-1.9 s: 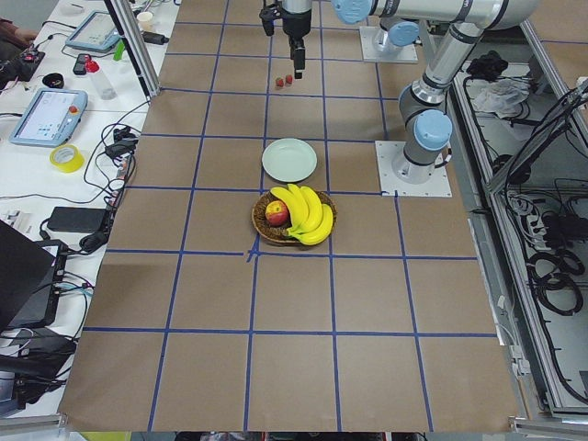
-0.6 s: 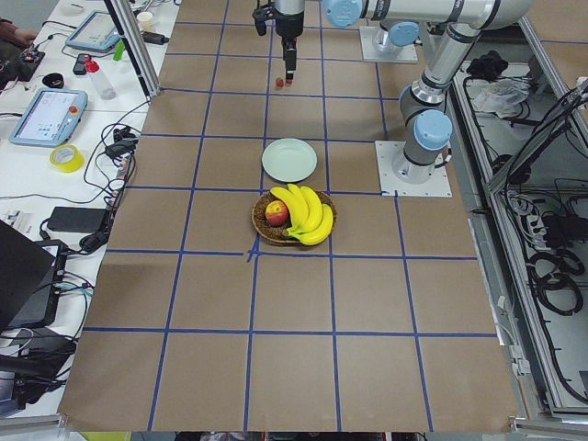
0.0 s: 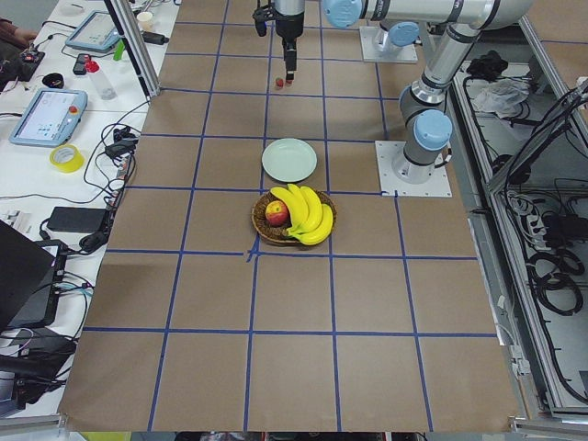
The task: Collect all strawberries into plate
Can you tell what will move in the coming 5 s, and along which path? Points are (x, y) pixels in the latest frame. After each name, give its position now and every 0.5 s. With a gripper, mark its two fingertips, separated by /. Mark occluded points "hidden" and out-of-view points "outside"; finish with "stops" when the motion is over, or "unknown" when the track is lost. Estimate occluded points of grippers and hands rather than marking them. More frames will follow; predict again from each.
red strawberry: (279, 83) (279, 83) (279, 83) (279, 83) (279, 83) (279, 83) (279, 83) (280, 86) (283, 97) (286, 107) (286, 109)
robot's right gripper: outside outside (269, 12)/(272, 1) (266, 52)/(270, 40) (272, 78)/(274, 67) (275, 88)/(277, 77) (278, 90)/(280, 80) (278, 88)/(279, 83) (277, 96)/(278, 92) (286, 111)/(288, 107) (283, 107)/(287, 95)

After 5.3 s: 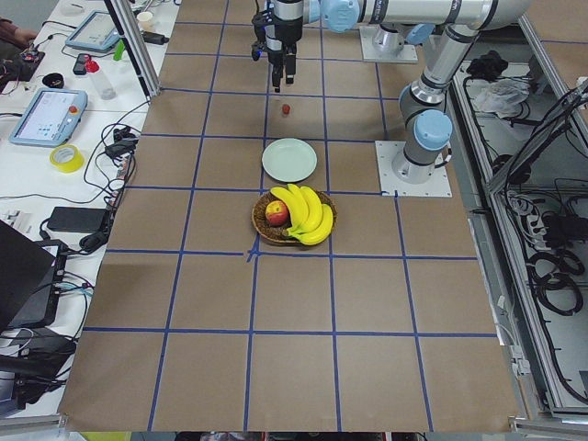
red strawberry: (288, 80) (288, 80) (288, 80) hidden (289, 95) (290, 98) (292, 105) (294, 112) stops
robot's right gripper: (277, 93)/(280, 80) (284, 83)/(285, 69) (288, 84)/(289, 76) (285, 82)/(285, 77) (286, 94)/(288, 91) (287, 105)/(290, 102) (283, 102)/(288, 95) (276, 75)/(279, 67) (277, 42)/(277, 31) (286, 41)/(287, 32) (291, 46)/(292, 36)

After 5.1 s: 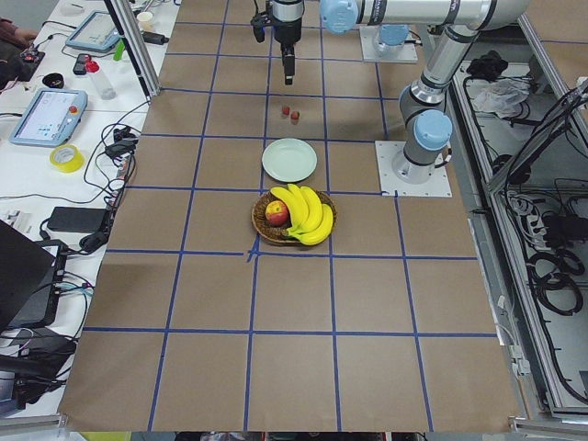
red strawberry: hidden hidden hidden hidden hidden hidden (292, 100) (302, 108) (310, 114) stops
robot's right gripper: (291, 46)/(292, 36) (291, 48)/(292, 37) (292, 48)/(293, 42) (289, 42)/(289, 38) (286, 57)/(287, 53) (289, 95)/(291, 91) (290, 106)/(293, 103) (287, 105)/(294, 99) (285, 87)/(291, 78) (278, 38)/(285, 28) outside

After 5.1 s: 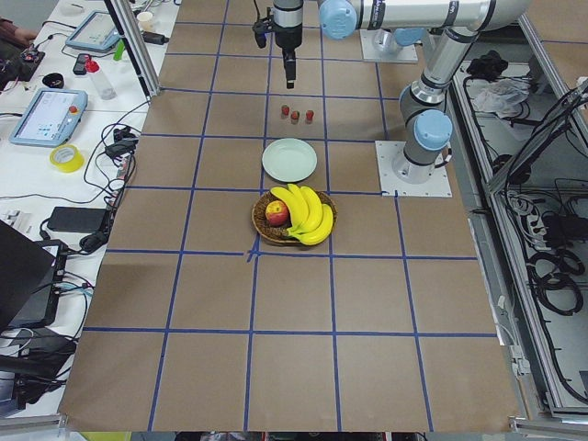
robot's left gripper: (290, 89)/(288, 72) (290, 92)/(287, 75) (290, 97)/(287, 80) (290, 100)/(288, 83) (287, 103)/(287, 86) (290, 110)/(291, 94) (285, 115)/(288, 98) (291, 123)/(295, 106) (291, 126)/(295, 110) (293, 122)/(295, 114) (291, 118)/(292, 112)

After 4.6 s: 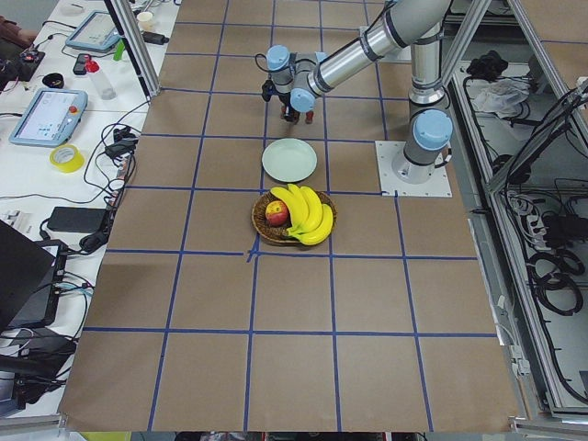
red strawberry: (295, 115) (286, 112) (278, 109) (275, 117) (279, 136) (282, 154) (290, 164) (304, 164) stops
robot's left gripper: (294, 121)/(295, 115) (290, 117)/(291, 111) (281, 110)/(282, 104) (267, 129)/(268, 123) (281, 166)/(280, 159) (286, 172)/(285, 165) (283, 170)/(281, 159) (269, 154)/(267, 134) (266, 123)/(264, 104) (273, 118)/(277, 99) (279, 119)/(287, 102)

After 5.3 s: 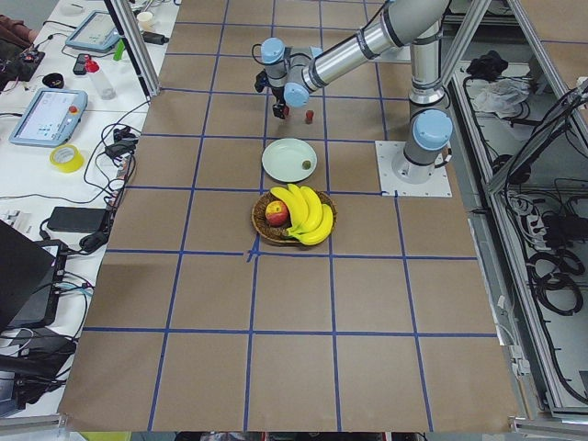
red strawberry: (286, 109) (283, 107) (281, 105) (279, 114) (278, 133) (279, 147) (286, 147) (293, 148) stops
robot's left gripper: (283, 119)/(290, 103) (286, 118)/(291, 107) (285, 114)/(288, 109) (277, 109)/(279, 104) (272, 130)/(272, 124) (287, 155)/(286, 149) (292, 161)/(290, 151) (289, 148)/(287, 128) (297, 117)/(295, 100) (299, 111)/(301, 94) (303, 121)/(306, 105)

